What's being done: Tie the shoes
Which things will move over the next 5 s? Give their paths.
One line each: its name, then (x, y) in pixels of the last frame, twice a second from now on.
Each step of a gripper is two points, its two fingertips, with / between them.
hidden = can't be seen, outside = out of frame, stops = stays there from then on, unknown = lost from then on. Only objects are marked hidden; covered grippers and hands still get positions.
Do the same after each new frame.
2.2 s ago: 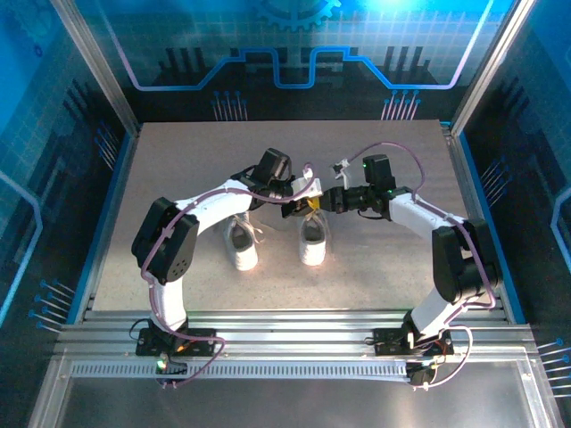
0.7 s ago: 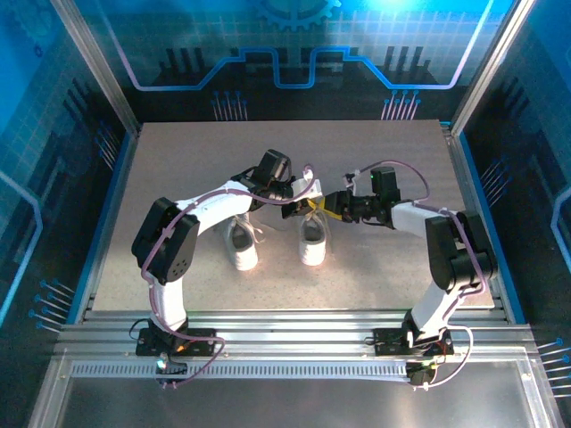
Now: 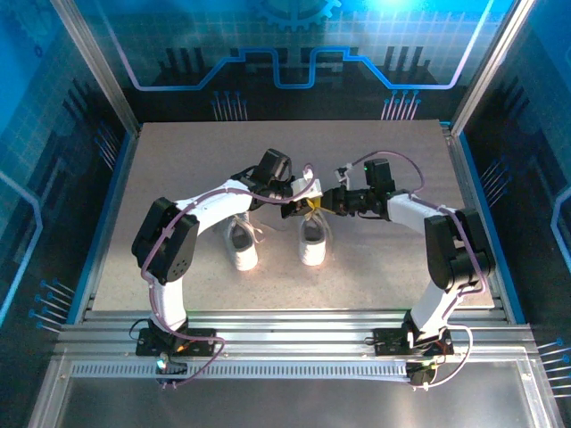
robot's left gripper: (312, 203)/(313, 207) (311, 201)/(312, 209) (292, 185)/(295, 201) (304, 182)/(306, 199) (311, 186)/(309, 202) (313, 194)/(310, 208) (316, 195)/(312, 209) (317, 200)/(314, 212) (317, 204)/(316, 208) stops
robot's right gripper: (315, 204)/(317, 205) (315, 207)/(315, 207) (316, 212)/(316, 212) (320, 207)/(320, 207) (317, 210)/(317, 210) (319, 210)/(319, 210) (321, 209)/(321, 209) (319, 210)/(319, 210) (318, 208)/(318, 208) (318, 209)/(320, 205) (331, 197)/(339, 191)

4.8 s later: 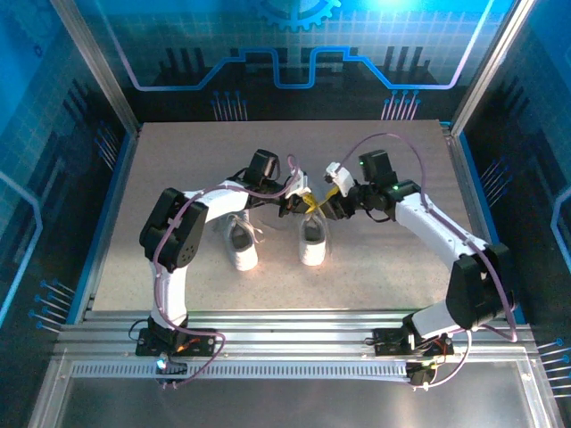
robot's left gripper: (316, 206)/(316, 206) (315, 204)/(315, 204) (316, 204)/(316, 204) (317, 204)/(317, 205) (315, 204)/(315, 205) (315, 202)/(315, 206) (286, 186)/(289, 200) (288, 199)/(289, 214) (297, 204)/(297, 218) (290, 211)/(290, 211) (312, 224)/(312, 224)
robot's right gripper: (320, 207)/(327, 198) (329, 201)/(335, 199) (320, 202)/(324, 201) (315, 205)/(318, 204) (319, 203)/(319, 203) (320, 200)/(320, 200) (321, 203)/(321, 203) (321, 203)/(321, 203) (322, 201)/(322, 201) (322, 196)/(322, 196) (312, 191)/(312, 191)

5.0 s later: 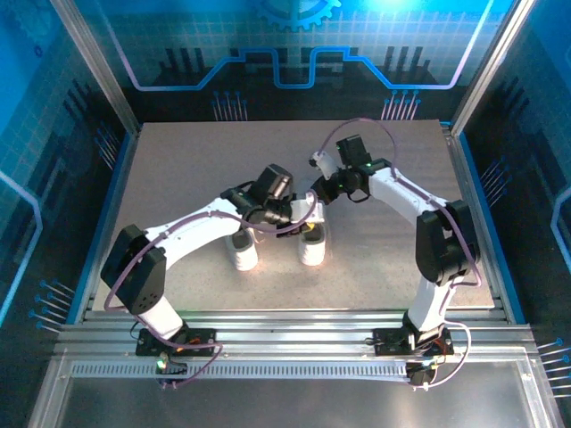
robot's left gripper: (311, 224)/(311, 224) (331, 235)/(331, 235) (339, 236)/(339, 237) (325, 210)/(336, 240) (278, 175)/(298, 195) (272, 182)/(286, 197) (275, 182)/(283, 196) (272, 183)/(278, 200) (281, 199)/(283, 216) stops
robot's right gripper: (312, 191)/(312, 191) (295, 185)/(295, 185) (284, 186)/(284, 186) (281, 186)/(287, 180) (324, 187)/(335, 179) (325, 232)/(335, 222) (330, 226)/(335, 221) (335, 218)/(335, 218) (326, 228)/(332, 220) (327, 224)/(327, 224) (328, 221)/(328, 221)

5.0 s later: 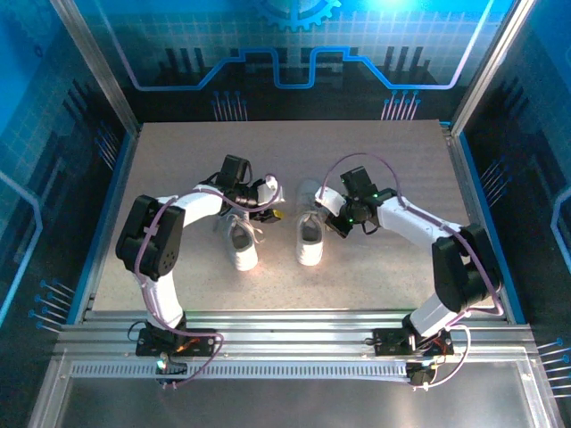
robot's left gripper: (283, 196)/(284, 214) (289, 207)/(287, 224) (295, 210)/(293, 226) (288, 203)/(287, 222) (291, 198)/(290, 219) (298, 207)/(297, 215) (291, 201)/(291, 201) (284, 204)/(284, 204) (276, 206)/(276, 206) (272, 210)/(272, 210) (270, 210)/(270, 210)

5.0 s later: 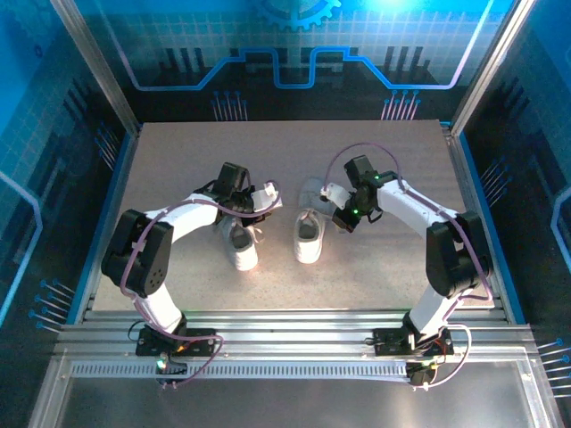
robot's left gripper: (270, 210)/(270, 210) (268, 209)/(268, 210) (268, 193)/(271, 206) (290, 196)/(292, 212) (296, 193)/(298, 209) (296, 191)/(299, 207) (297, 192)/(299, 207) (298, 193)/(301, 208) (304, 173)/(311, 182) (314, 187)/(321, 193) (313, 187)/(321, 193)
robot's right gripper: (337, 222)/(337, 222) (335, 224)/(335, 224) (342, 210)/(350, 200) (331, 196)/(336, 183) (330, 202)/(331, 190) (323, 208)/(323, 196) (324, 215)/(324, 205) (327, 207)/(327, 207) (328, 205)/(328, 205) (331, 204)/(331, 204) (338, 203)/(338, 203)

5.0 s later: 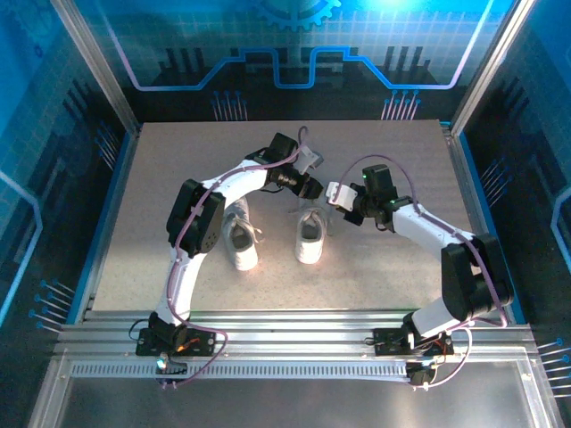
robot's left gripper: (313, 187)/(321, 193) (312, 187)/(320, 193) (311, 186)/(319, 193) (286, 179)/(292, 191) (279, 198)/(282, 212) (286, 203)/(286, 221) (294, 211)/(293, 218) (286, 215)/(286, 216) stops
robot's right gripper: (338, 203)/(338, 203) (344, 208)/(344, 208) (344, 209)/(352, 197) (332, 215)/(337, 209) (322, 218)/(329, 212) (321, 215)/(327, 209) (322, 216)/(328, 210) (327, 211)/(335, 204) (327, 213)/(335, 208) (323, 215)/(331, 210) (335, 217)/(345, 211)

